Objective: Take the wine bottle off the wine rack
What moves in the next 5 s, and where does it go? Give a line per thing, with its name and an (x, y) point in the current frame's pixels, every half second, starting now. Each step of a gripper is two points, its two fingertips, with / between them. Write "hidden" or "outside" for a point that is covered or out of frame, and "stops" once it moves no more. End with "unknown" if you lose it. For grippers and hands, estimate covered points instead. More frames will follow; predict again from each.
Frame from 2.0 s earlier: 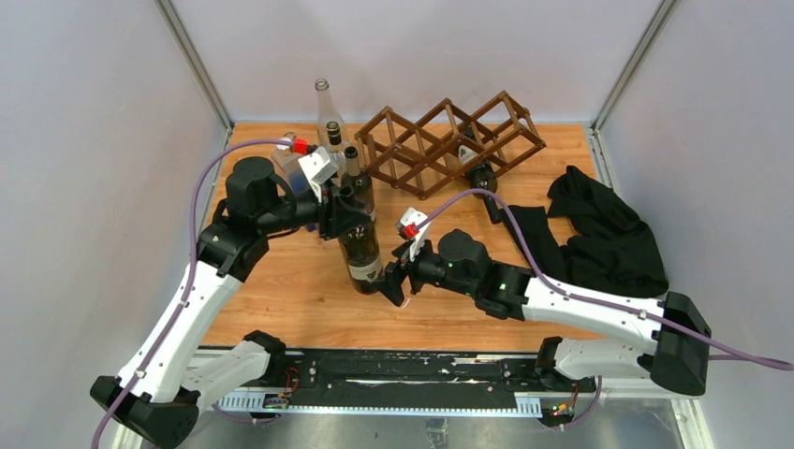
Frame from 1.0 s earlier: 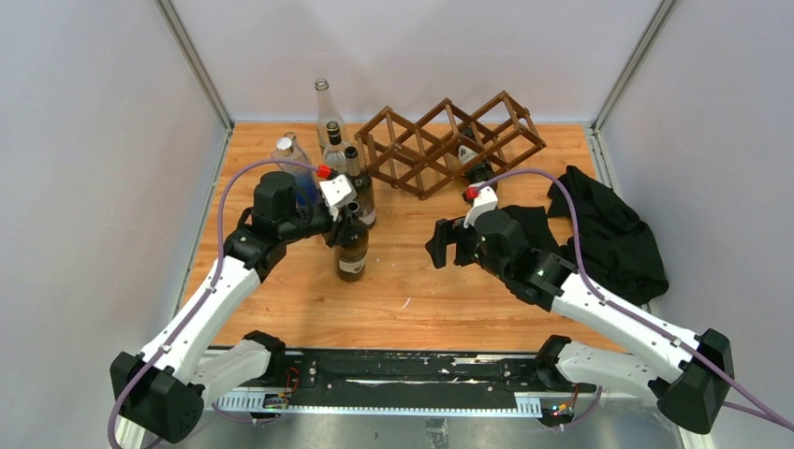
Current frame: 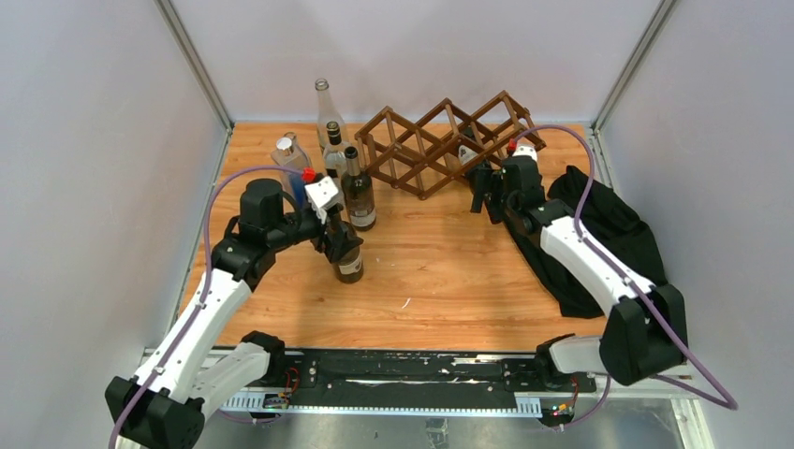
dark wine bottle with white label: (476, 166) (477, 169) (480, 173) (487, 182) (483, 199) (478, 222) (482, 238) (469, 251) (458, 246) (447, 248) (441, 249)
robot's left gripper: (343, 208)/(363, 238) (319, 180)/(347, 213) (307, 180)/(338, 213) (312, 184)/(341, 217) (315, 186)/(343, 220) (318, 188)/(345, 223) (325, 188)/(350, 223) (358, 205)/(367, 252) (419, 225)/(411, 270) (442, 234)/(430, 277) (444, 240)/(435, 274)
robot's right gripper: (477, 200)/(513, 204) (474, 202)/(499, 204) (477, 199)/(486, 201) (482, 209)/(491, 212) (472, 227)/(481, 230) (471, 254)/(479, 256) (477, 272)/(486, 275) (473, 284)/(482, 287) (469, 277)/(479, 280) (452, 276)/(462, 279) (448, 280)/(459, 283)

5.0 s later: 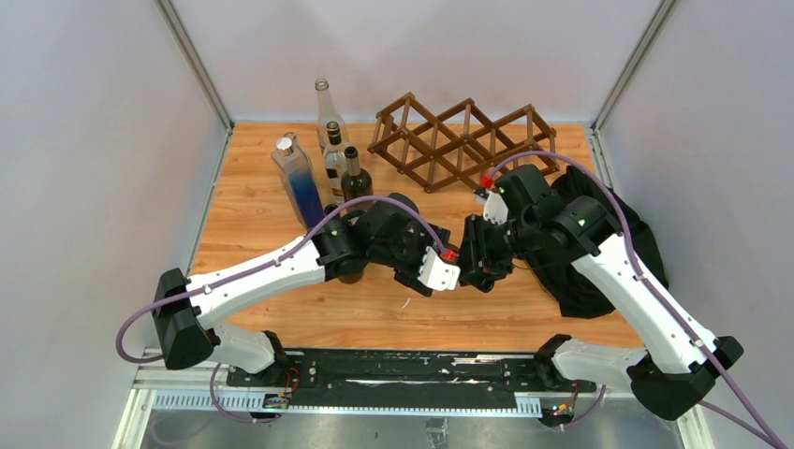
dark wine bottle with white label: (440, 249) (428, 254) (429, 251) (428, 257) (426, 263) (435, 263) (432, 241) (414, 232) stops
robot's left gripper: (444, 240)/(435, 274) (436, 237)/(437, 273) (444, 238)/(446, 268) (445, 248)/(445, 274) (440, 246)/(440, 275) (409, 180)/(420, 210) (269, 146)/(302, 163) (235, 200)/(271, 208) (261, 219)/(293, 227) (279, 218)/(310, 229) (286, 220)/(316, 230)
robot's right gripper: (449, 280)/(459, 283) (468, 246)/(497, 241) (455, 223)/(475, 216) (441, 211)/(449, 205) (440, 214)/(447, 208) (445, 223)/(454, 218) (434, 212)/(445, 207) (408, 209)/(418, 202) (393, 215)/(423, 196) (415, 213)/(451, 195) (509, 223)/(552, 228)

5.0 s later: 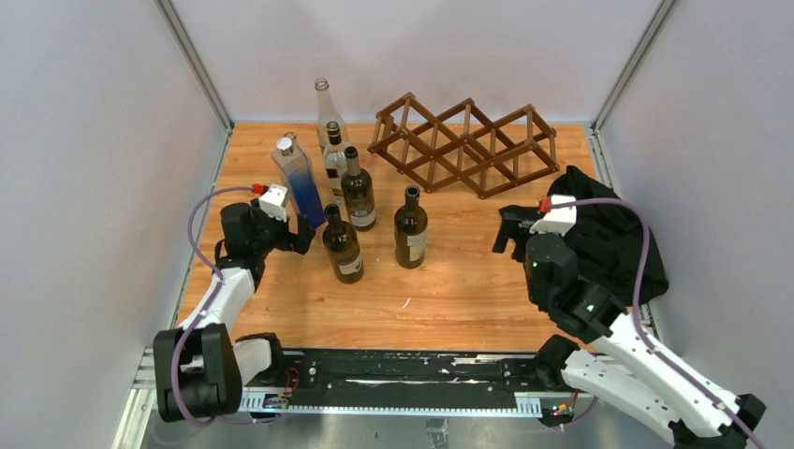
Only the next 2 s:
robot's right gripper: (505, 221)/(548, 225) (566, 234)/(601, 253) (551, 229)/(585, 243) (532, 230)/(568, 236) (530, 227)/(566, 231)

